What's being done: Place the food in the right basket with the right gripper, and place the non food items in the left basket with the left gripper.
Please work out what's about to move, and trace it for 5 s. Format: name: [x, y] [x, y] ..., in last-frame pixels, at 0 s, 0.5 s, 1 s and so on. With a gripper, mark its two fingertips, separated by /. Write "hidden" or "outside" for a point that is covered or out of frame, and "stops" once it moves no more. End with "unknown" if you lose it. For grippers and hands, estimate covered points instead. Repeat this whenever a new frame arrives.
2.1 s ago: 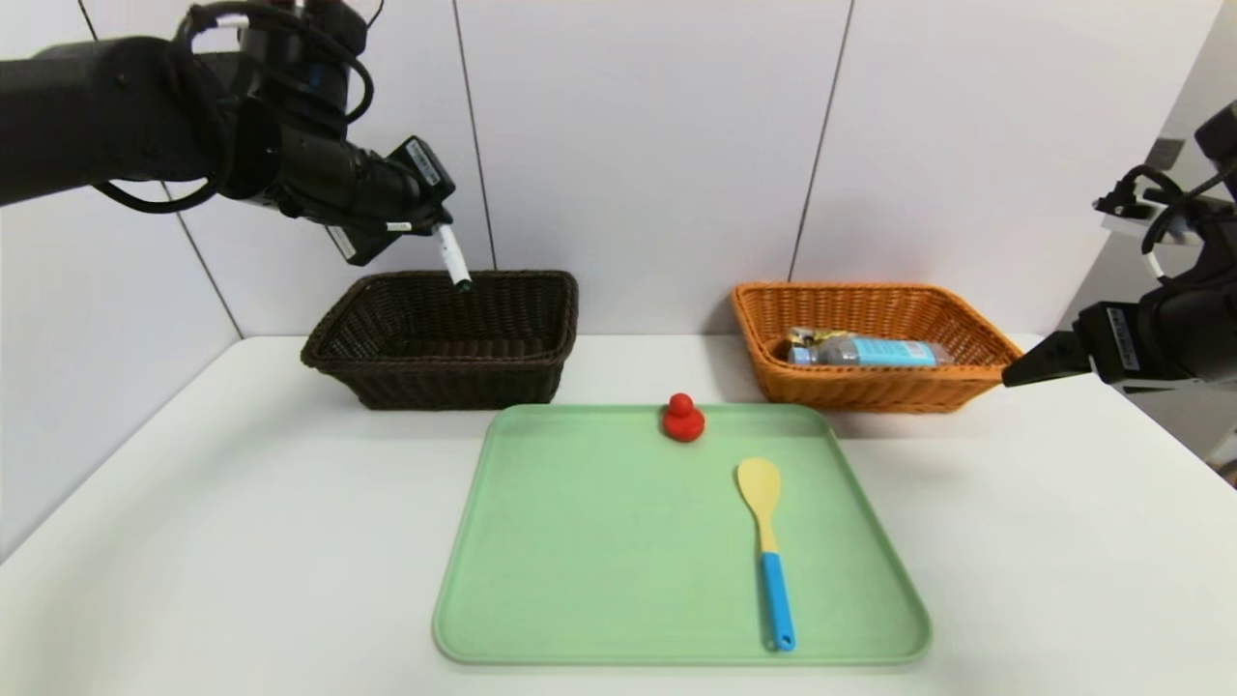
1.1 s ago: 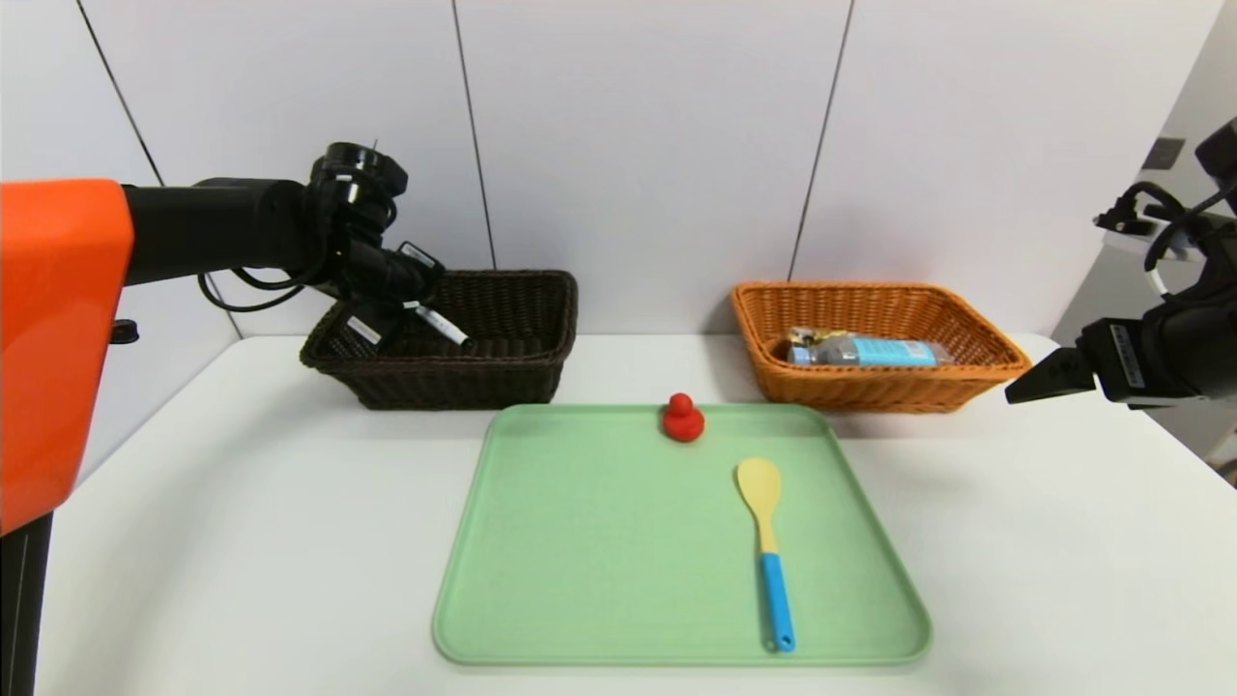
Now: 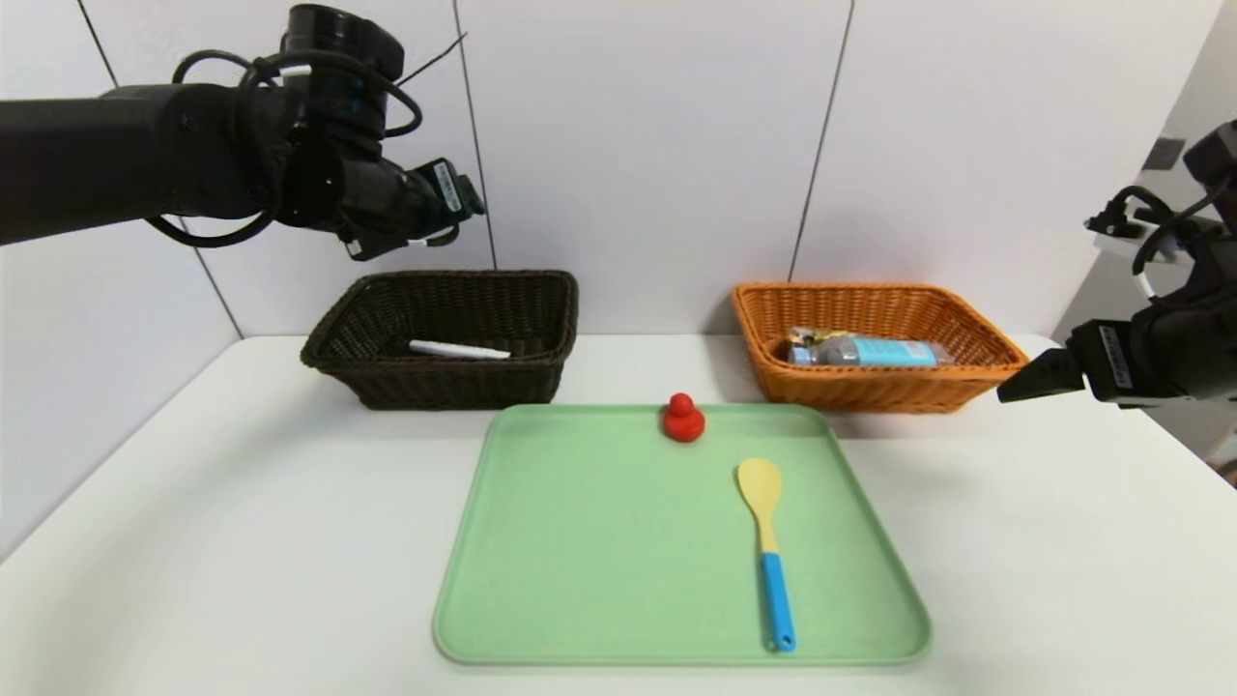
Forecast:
left gripper: [443, 240]/[485, 209] [540, 309]/[563, 292] [631, 364]/[655, 355] [697, 389]/[730, 383] [716, 446]/[780, 441] [730, 499]/[820, 495] [728, 535]/[820, 528] [731, 555]/[820, 550] [733, 571]/[818, 567] [736, 580]/[814, 576] [750, 584]/[799, 581]
right gripper: [999, 400]/[997, 391] [986, 403]/[984, 393] [986, 416]/[984, 405] [992, 430]/[990, 418] [995, 438]/[993, 426] [997, 448]/[995, 437] [998, 463]/[996, 451] stops

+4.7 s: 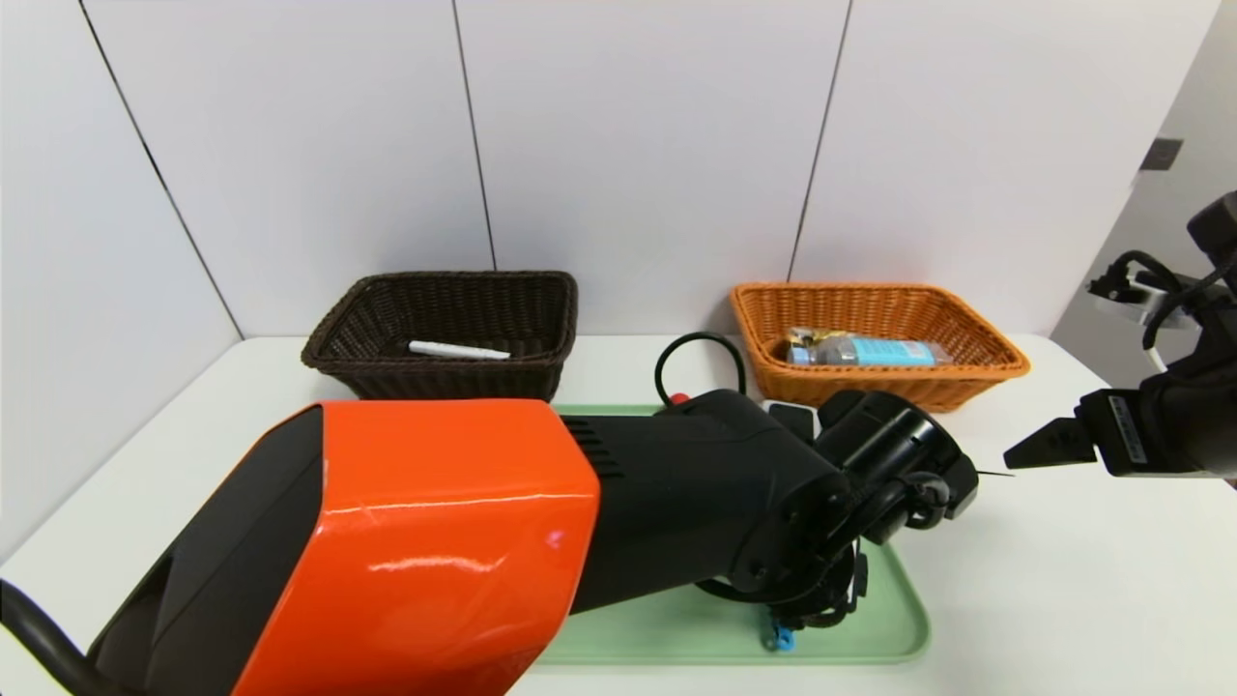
yellow spoon with blue handle: [767, 549] [767, 549] [762, 548] [752, 495] [606, 345] [478, 258] [439, 269] [431, 296] [434, 325] [443, 351] [446, 363]
left gripper: [738, 584]/[812, 580] [760, 584]/[788, 582] [751, 578]/[776, 578] [739, 520]/[763, 520] [595, 358]/[617, 357] [471, 268]/[492, 262] [435, 281]/[454, 271] [428, 304]/[442, 294] [427, 317]/[450, 297] [427, 303]/[473, 261] [460, 265]/[535, 218]
right gripper: [1005, 466]/[1003, 454] [1009, 464]/[1005, 453] [1013, 465]/[1010, 454] [1021, 470]/[1019, 457] [1021, 478]/[1019, 465] [1020, 483]/[1017, 472] [1018, 490]/[1014, 477] [1015, 497]/[1012, 483] stops

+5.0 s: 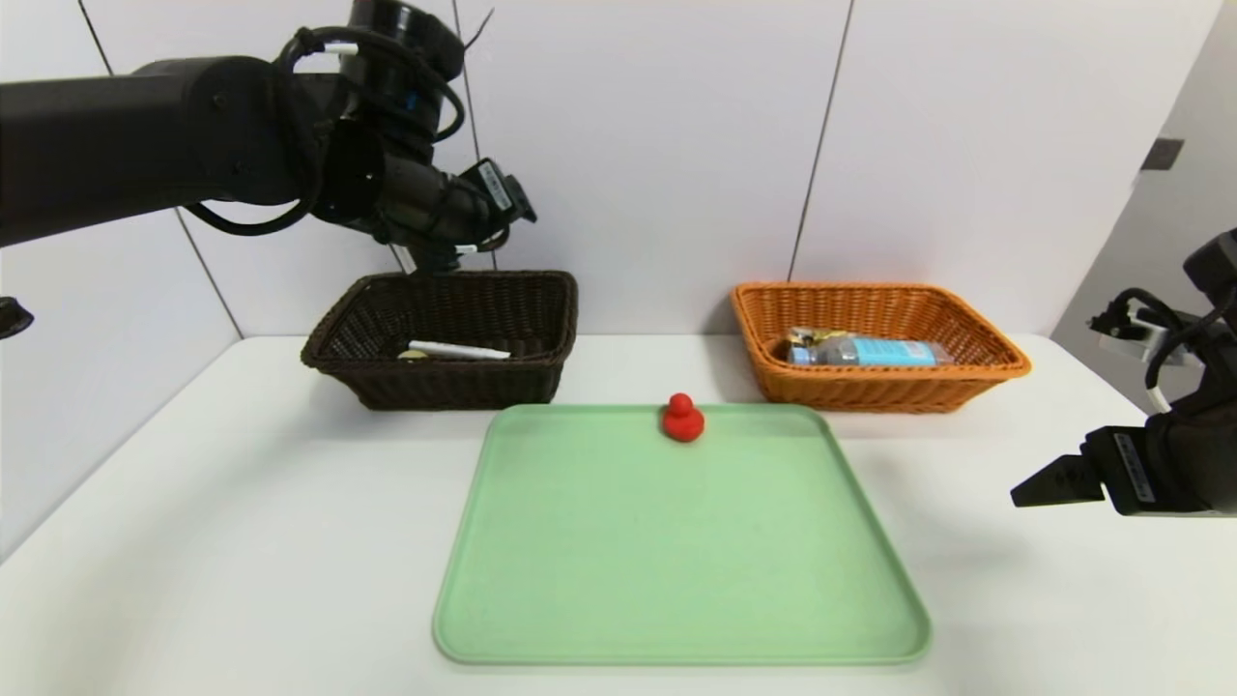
left gripper: [460, 265]/[535, 218] [565, 299]/[660, 275] [628, 367]/[729, 362] [648, 435]/[739, 431] [653, 461]/[745, 457] [655, 468]/[746, 464] [650, 454]/[738, 450] [648, 445]/[733, 442] [647, 436]/[730, 434] [646, 429]/[726, 427] [649, 427]/[720, 426]

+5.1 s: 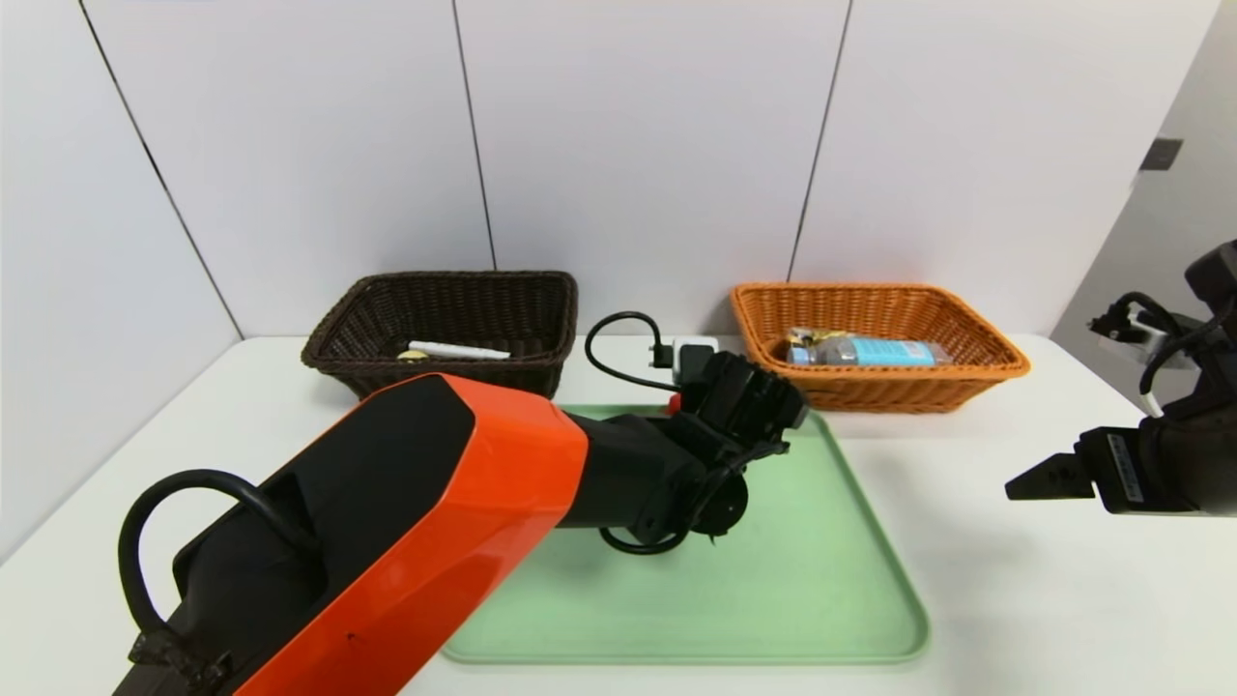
red toy duck: [682, 418] [682, 418] hidden hidden hidden [452, 299] [426, 321] [419, 333] [419, 343] [419, 352] [419, 362]
left gripper: [649, 427]/[719, 425] [665, 423]/[702, 423] [665, 392]/[702, 392] [631, 318]/[669, 313] [530, 299]/[566, 286] [438, 310]/[470, 295] [411, 331]/[441, 314] [403, 340]/[434, 324] [399, 294]/[429, 281] [394, 221]/[419, 212] [389, 149]/[410, 143]

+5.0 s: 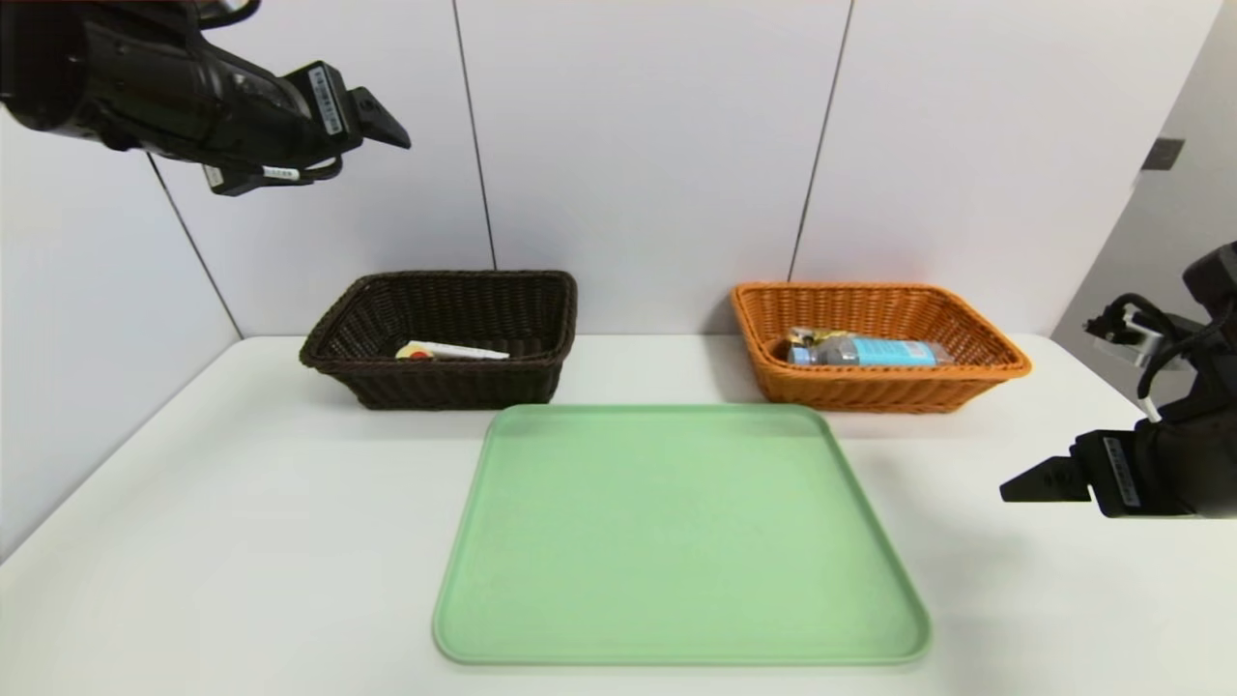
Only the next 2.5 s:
left gripper: [389, 149]/[410, 143] [303, 340]/[310, 331] [29, 534]/[33, 518] outside outside outside
right gripper: [1003, 499]/[999, 487] [1035, 460]/[1033, 448] [1164, 510]/[1166, 495] outside outside outside

